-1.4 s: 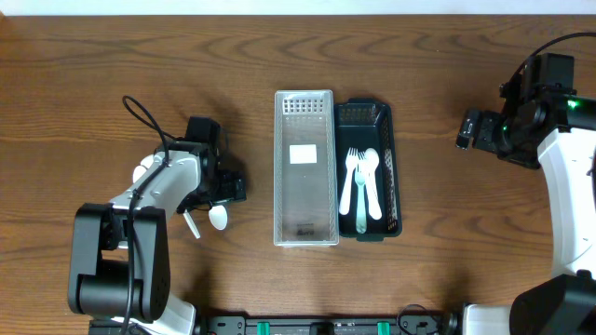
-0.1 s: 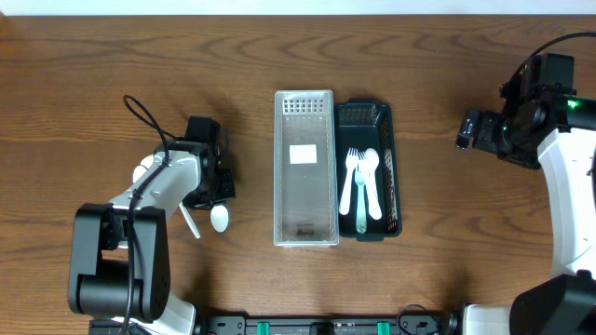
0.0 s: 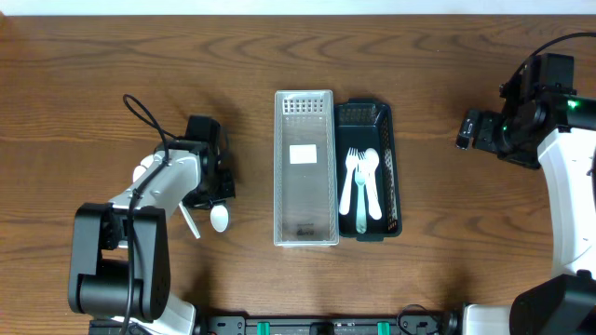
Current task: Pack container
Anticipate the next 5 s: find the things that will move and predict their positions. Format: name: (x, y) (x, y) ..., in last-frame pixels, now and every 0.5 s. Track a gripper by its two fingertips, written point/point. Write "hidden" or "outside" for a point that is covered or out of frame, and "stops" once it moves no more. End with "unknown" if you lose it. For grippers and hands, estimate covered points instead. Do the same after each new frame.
white plastic spoon: (217, 196) (252, 194) (288, 191) (311, 188) stops
white plastic spoon: (180, 204) (180, 204) (180, 204) (180, 204) hidden (180, 204) (180, 204) (182, 202) (184, 201) (186, 199) (202, 182)
robot's left gripper: (216, 200)/(218, 200) (243, 159)/(244, 159) (311, 172)/(312, 172) (298, 177)/(325, 184) (184, 162)/(230, 154) (147, 188)/(182, 166) (167, 203)/(199, 183) (172, 204)/(205, 187) (180, 202)/(197, 194) (187, 199)/(190, 197) (194, 201)/(195, 200)

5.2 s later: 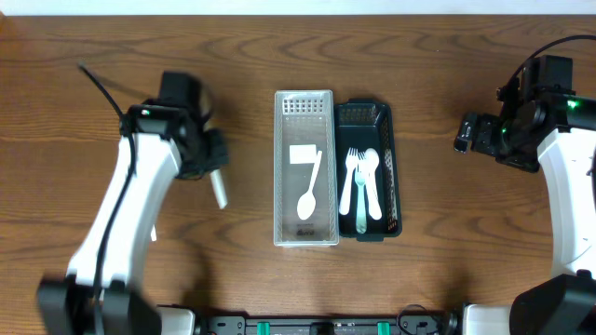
white plastic spoon: (212, 171) (257, 178) (302, 185) stops
robot's left gripper: (212, 161)/(213, 161) (303, 156)/(304, 156) (298, 169)/(310, 172) (280, 151)/(308, 157) (161, 120)/(212, 113) (141, 149)/(148, 100) (177, 171)/(178, 131) (175, 180)/(175, 142) (176, 179)/(176, 148) (175, 167)/(175, 161) (179, 164)/(179, 163)

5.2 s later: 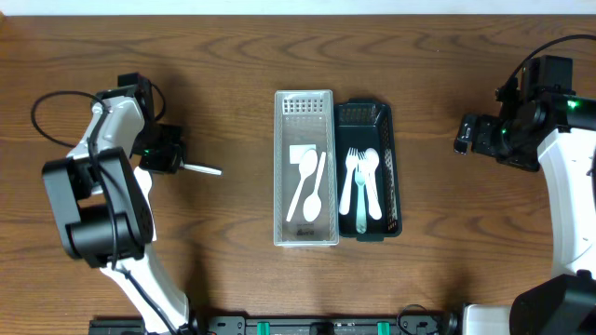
white plastic spoon: (183, 166) (233, 144) (298, 173) (302, 194) (304, 201) stops
robot's left gripper: (181, 166)/(182, 165) (230, 131)/(231, 130) (302, 164)/(303, 164) (294, 174)/(310, 181) (276, 147)/(305, 159) (113, 166)/(165, 152) (88, 217)/(139, 191) (102, 209)/(152, 184) (114, 206)/(155, 183) (127, 208)/(165, 187) (134, 210)/(168, 190)
robot's right gripper: (457, 142)/(503, 155) (457, 142)/(503, 156) (457, 143)/(503, 157) (457, 144)/(503, 157) (456, 146)/(503, 157) (456, 150)/(503, 162) (455, 151)/(503, 162) (454, 153)/(500, 165) (453, 154)/(500, 166) (453, 156)/(500, 167) (453, 159)/(500, 170)

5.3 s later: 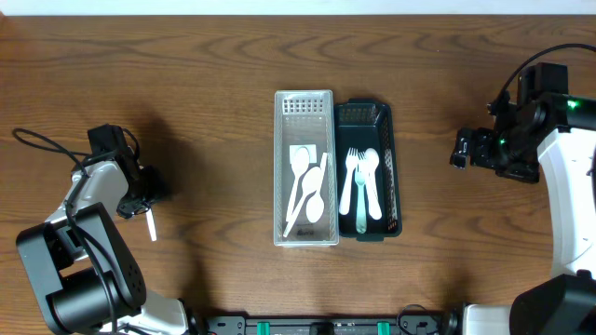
white plastic spoon: (145, 203) (147, 202) (170, 190) (192, 178) (261, 173) (305, 191) (314, 200) stops
robot's left gripper: (141, 205)/(161, 193) (146, 201)/(156, 195) (150, 199)/(152, 198) (179, 182)/(180, 182) (277, 156)/(278, 156) (302, 171)/(314, 174) (275, 132)/(319, 151) (150, 65)/(203, 55) (135, 96)/(187, 86) (132, 203)/(189, 195) (127, 232)/(184, 224)
robot's right gripper: (453, 160)/(500, 171) (453, 160)/(500, 171) (453, 160)/(500, 171) (453, 159)/(500, 170) (453, 156)/(500, 168) (453, 156)/(500, 167) (453, 125)/(500, 133) (432, 60)/(483, 60) (444, 99)/(496, 100) (444, 206)/(499, 204) (450, 237)/(506, 235)

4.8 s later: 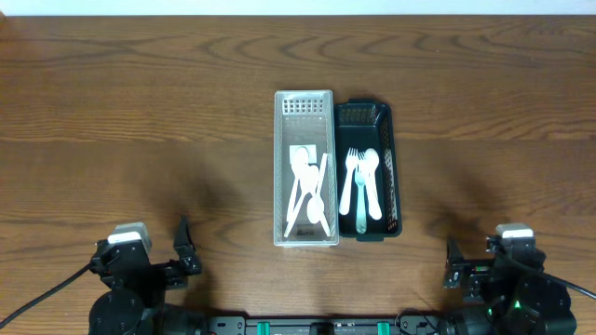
robot's left gripper: (126, 227)/(182, 219) (128, 232)/(184, 224) (128, 232)/(184, 224) (128, 233)/(184, 225) (128, 233)/(184, 225) (128, 233)/(184, 225) (128, 233)/(184, 225) (129, 199)/(187, 194) (159, 189)/(210, 190) (169, 188)/(219, 192) (169, 188)/(219, 192)
robot's right gripper: (450, 237)/(506, 234) (450, 237)/(506, 235) (450, 237)/(506, 235) (434, 193)/(488, 188) (421, 194)/(471, 186) stops

